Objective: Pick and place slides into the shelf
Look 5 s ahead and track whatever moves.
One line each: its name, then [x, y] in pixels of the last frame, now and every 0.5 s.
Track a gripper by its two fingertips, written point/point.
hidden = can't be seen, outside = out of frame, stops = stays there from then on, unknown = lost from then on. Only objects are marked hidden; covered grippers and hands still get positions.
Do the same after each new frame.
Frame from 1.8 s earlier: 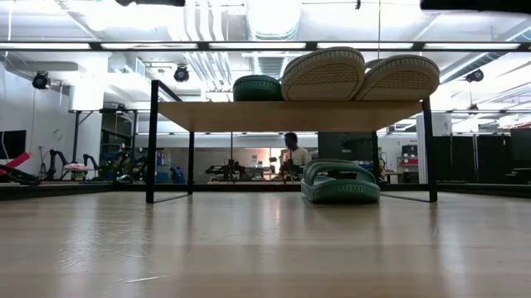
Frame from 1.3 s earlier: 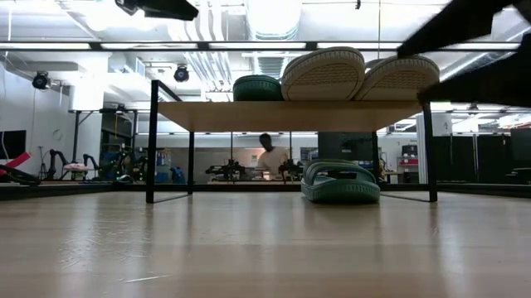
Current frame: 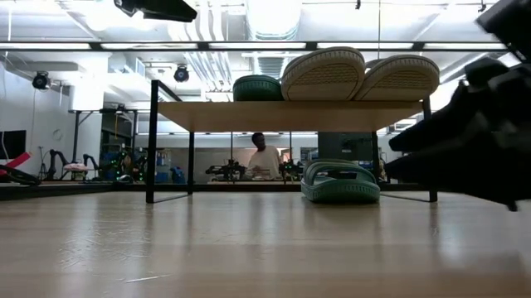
green slide sandal: [340, 182] [340, 182] [340, 182] [340, 182] [340, 182] [340, 182] [343, 182] [348, 182] [425, 168] [385, 100] [353, 46]
robot's left gripper: [192, 17]/[196, 14] [192, 18]/[196, 15] [192, 18]/[196, 15] [192, 18]/[196, 15] [192, 22]/[195, 19] [192, 22]/[195, 19] [192, 22]/[195, 19] [192, 22]/[195, 19] [192, 22]/[195, 19] [195, 13]/[199, 10] [198, 0]/outside
robot's right gripper: [385, 174]/[389, 151] [360, 187]/[367, 164] [362, 197]/[367, 179] [356, 208]/[361, 187] [339, 204]/[347, 186] [332, 203]/[342, 186] [339, 211]/[341, 208] [353, 209]/[354, 208] [463, 158]/[459, 157] outside outside

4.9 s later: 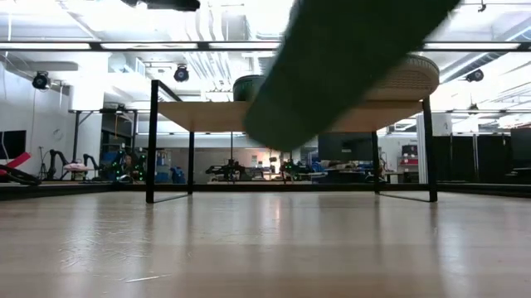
robot's left gripper: [196, 7]/[200, 5] outside outside outside outside outside outside outside outside outside outside

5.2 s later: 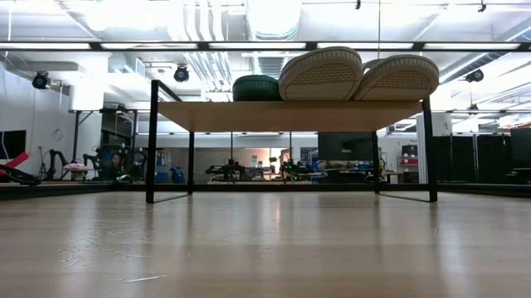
green slide sandal: hidden [289, 1] [282, 3] [280, 9] [261, 18] [246, 27] [246, 28] [245, 30] [245, 31] [244, 34] [242, 36]
robot's left gripper: outside outside outside outside outside [227, 10]/[230, 13] [227, 10]/[230, 12] [227, 13]/[229, 16] [227, 14]/[229, 18] [227, 20]/[229, 24] [229, 25]/[231, 29]
robot's right gripper: outside outside outside outside outside outside outside outside outside outside [277, 28]/[280, 41]

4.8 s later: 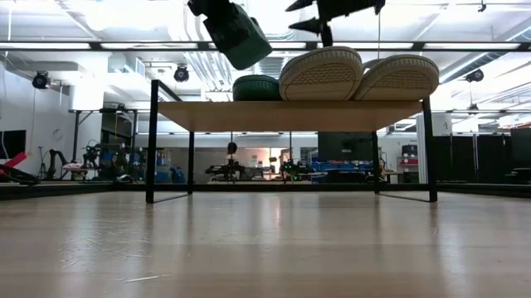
green slide sandal: [241, 36] [242, 36] [244, 36] [245, 35] [247, 34] [249, 33] [248, 29] [247, 26] [245, 23] [244, 15] [242, 17]
robot's left gripper: [226, 25]/[228, 29] [230, 21]/[232, 24] [230, 21]/[232, 24] [231, 22]/[233, 25] [237, 22]/[239, 25] [239, 22]/[241, 25] [239, 23]/[241, 26] [239, 17]/[245, 27] [240, 14]/[245, 25] [241, 8]/[245, 20] [227, 4]/[232, 16]
robot's right gripper: [285, 13]/[289, 26] [277, 29]/[280, 42] [276, 41]/[280, 53] [273, 40]/[276, 52] [271, 36]/[274, 49] [269, 44]/[270, 48] [268, 42]/[269, 44] [267, 38]/[267, 40] [265, 34]/[265, 36] [266, 23]/[266, 25] [266, 23]/[266, 24]

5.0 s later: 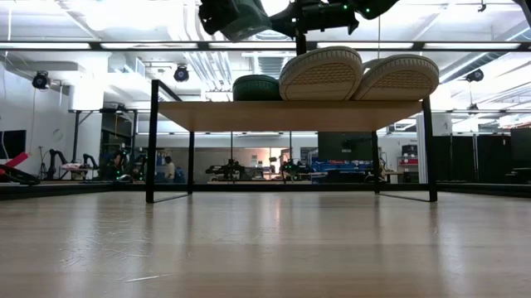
green slide sandal: [242, 17] [248, 29] [249, 34] [245, 28] [235, 29] [230, 29] [229, 26] [231, 18] [231, 11] stops
robot's left gripper: [227, 4]/[232, 16] outside/[224, 11] outside/[214, 4] outside outside outside outside outside outside/[213, 7] [215, 9]/[215, 24] [217, 18]/[217, 32]
robot's right gripper: [266, 23]/[266, 24] [267, 21]/[267, 22] [269, 16]/[269, 18] [263, 16]/[263, 18] [258, 29]/[258, 31] [251, 29]/[252, 31] [257, 23]/[257, 24] [260, 19]/[260, 20] [261, 11]/[261, 13] [261, 10]/[261, 12] [258, 7]/[257, 9]

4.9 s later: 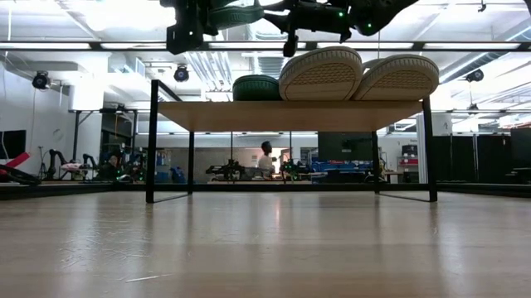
green slide sandal: [231, 11] [231, 11] [229, 7] [230, 10] [232, 14] [235, 20] [231, 30] [231, 33] [231, 37] [225, 33] [212, 22]
robot's left gripper: [217, 18]/[217, 32] [218, 19]/[218, 27] [214, 8]/[215, 12] [211, 0]/[211, 4] outside/[210, 1] [220, 7]/[221, 11] [218, 18]/[219, 22] [227, 33]/[229, 37] [221, 38]/[222, 43] [209, 21]/[210, 26] outside/[191, 4]
robot's right gripper: [258, 8]/[258, 10] [256, 4]/[255, 5] [256, 5]/[256, 6] [263, 5]/[262, 14] outside/[275, 0] outside outside outside [307, 5]/[307, 11] [307, 10]/[307, 16] [307, 10]/[307, 15]

